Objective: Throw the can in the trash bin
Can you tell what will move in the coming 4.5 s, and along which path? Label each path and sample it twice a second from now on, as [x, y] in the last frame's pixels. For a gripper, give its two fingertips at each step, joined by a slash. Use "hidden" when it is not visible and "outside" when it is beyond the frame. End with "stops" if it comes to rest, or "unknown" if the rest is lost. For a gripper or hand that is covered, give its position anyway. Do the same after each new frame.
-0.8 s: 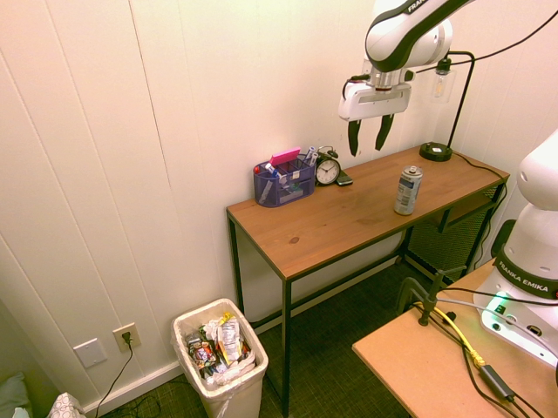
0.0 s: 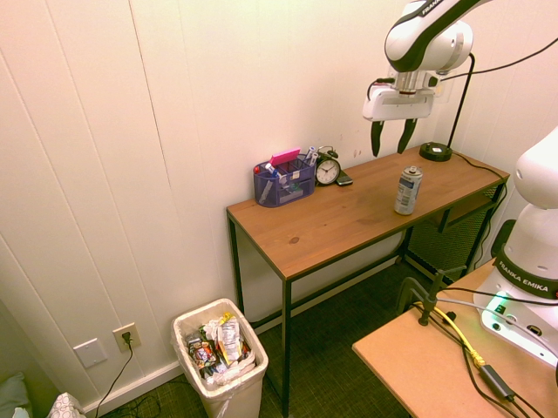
silver and blue can: [408, 191] [408, 191] [408, 191] [408, 191] [409, 191] [388, 175] [312, 178] [238, 209] [218, 234] [217, 235]
robot gripper: [376, 156]/[400, 153] [395, 170]/[420, 168] [400, 188]/[425, 185] [397, 186]/[422, 184] [402, 187]/[421, 183] [382, 175]/[400, 171] [308, 182]/[325, 173] [234, 214]/[250, 201] [211, 233]/[228, 221] [208, 228]/[227, 218]

